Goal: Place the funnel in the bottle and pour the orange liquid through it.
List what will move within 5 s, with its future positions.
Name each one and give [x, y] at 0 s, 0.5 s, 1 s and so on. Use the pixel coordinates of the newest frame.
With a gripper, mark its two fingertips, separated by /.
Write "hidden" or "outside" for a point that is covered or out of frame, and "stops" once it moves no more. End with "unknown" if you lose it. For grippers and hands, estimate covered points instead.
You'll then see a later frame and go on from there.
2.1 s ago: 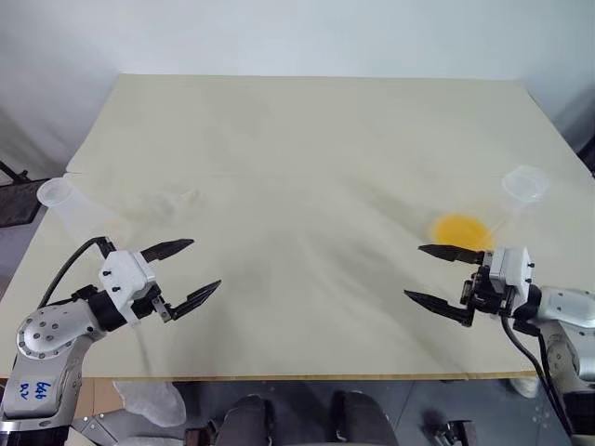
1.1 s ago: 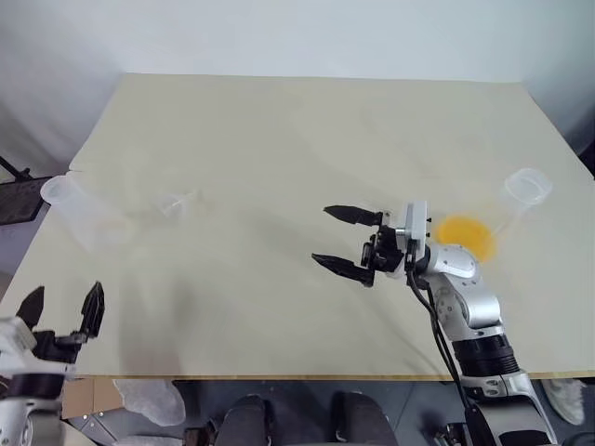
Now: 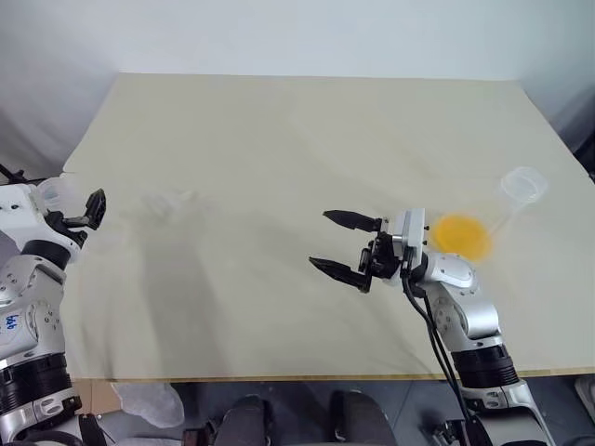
small frosted conical bottle: [85, 216] [89, 206] [255, 209] [321, 220] [316, 213] [311, 211] [309, 213] [318, 212] stops
clear plastic funnel: [176, 203] [176, 203] [185, 201] [183, 201] [181, 201] hidden [176, 204] [186, 200] [186, 198] [186, 196] [249, 168]
left gripper: [45, 192]/[101, 189] [52, 174]/[96, 168] [249, 173]/[279, 197] [330, 183]/[345, 214] [308, 174]/[324, 216] [240, 183]/[263, 218] [109, 228]/[155, 247] [121, 238]/[163, 248] [147, 217]/[172, 223] [172, 197]/[182, 197] [242, 171]/[246, 174]
right gripper: [323, 213]/[309, 258] [325, 221]/[311, 265] [411, 241]/[382, 276] [423, 240]/[387, 273] [415, 226]/[380, 261] [391, 221]/[362, 261] [335, 224]/[322, 274] [332, 232]/[323, 281] [337, 232]/[324, 279] [342, 231]/[325, 276] [390, 228]/[360, 264]

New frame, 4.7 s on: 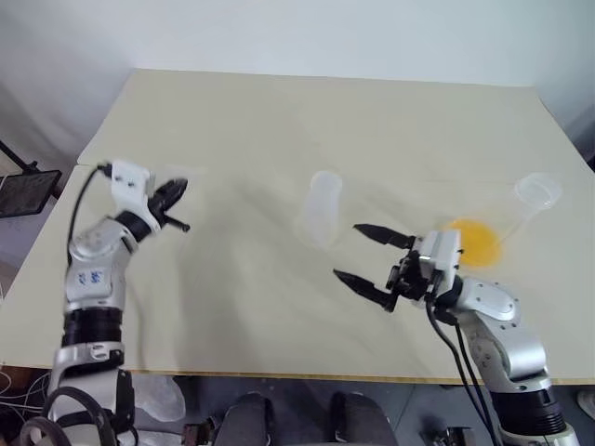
clear plastic funnel: [189, 181] [289, 159] [303, 153] [297, 152] [314, 168] [326, 176] [327, 177] [327, 177] [324, 177] stops
large clear conical flask: [498, 222] [488, 216] [490, 217] [495, 220] [496, 220] [492, 219] [491, 219] [491, 218] [489, 216] [485, 210] [453, 174]
orange liquid: [472, 242] [463, 236] [465, 237] [469, 240] [469, 240] [467, 239] [466, 239] [466, 239] [465, 237] [461, 233] [432, 193]
left gripper: [180, 179]/[187, 180] [283, 165]/[286, 169] [297, 161]/[298, 165] [288, 158]/[289, 163] [307, 167]/[302, 182] [285, 164]/[289, 201] [247, 188]/[261, 231] [238, 208]/[256, 250] [241, 215]/[260, 257] [244, 221]/[263, 264] [248, 216]/[270, 256]
right gripper: [353, 226]/[333, 269] [414, 230]/[379, 260] [421, 228]/[383, 256] [416, 225]/[377, 254] [409, 225]/[372, 254] [420, 222]/[380, 250] [515, 251]/[462, 262] [561, 248]/[504, 248] [542, 208]/[491, 205] [526, 176]/[485, 170] [451, 168]/[435, 140]

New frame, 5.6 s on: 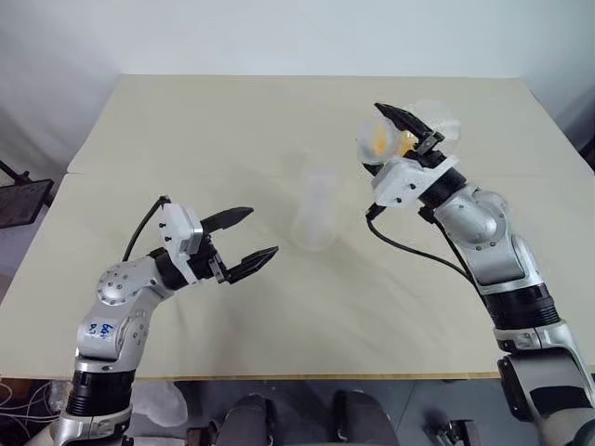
large clear conical flask: [414, 132] [390, 121] [379, 114] [379, 113] [380, 113] [382, 106] [384, 103] [388, 103] [388, 100] [388, 96] [383, 97]
orange liquid: [398, 144] [394, 141] [384, 130] [380, 124] [382, 124] [382, 124] [381, 124] [357, 156] [330, 197] [316, 222] [309, 232]
left gripper: [254, 209]/[279, 247] [258, 210]/[284, 245] [260, 209]/[287, 244] [260, 207]/[287, 241] [259, 206]/[288, 240] [262, 205]/[290, 240] stops
right gripper: [361, 160]/[375, 103] [341, 161]/[341, 109] [334, 161]/[325, 110] [334, 163]/[324, 113] [336, 165]/[324, 116] [337, 162]/[322, 114] [339, 161]/[323, 113] [342, 162]/[326, 115] [343, 161]/[326, 113] [342, 157]/[325, 110] [338, 159]/[321, 112]

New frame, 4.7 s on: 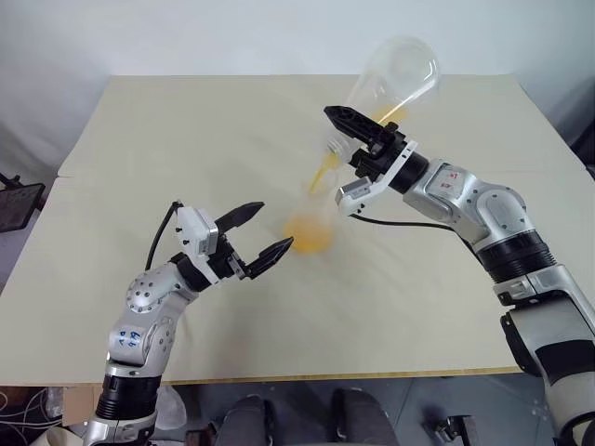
large clear conical flask: [388, 95] [380, 98] [380, 97] [381, 93] [382, 90] [386, 88] [422, 152] [449, 203] [440, 205] stops
left gripper: [265, 203]/[294, 237] [265, 203]/[294, 237] [264, 202]/[294, 236] [264, 201]/[294, 235] [265, 200]/[295, 234] [265, 200]/[295, 234] [265, 202]/[295, 237] [266, 205]/[295, 240] [268, 207]/[295, 242] [267, 208]/[295, 243] [242, 225]/[267, 263]
right gripper: [341, 156]/[324, 109] [337, 161]/[319, 114] [337, 161]/[318, 114] [337, 160]/[317, 114] [337, 158]/[317, 113] [340, 151]/[324, 103] [421, 156]/[389, 134] [484, 160]/[439, 158] [476, 158]/[430, 160] [483, 139]/[439, 157] [441, 208]/[417, 244]

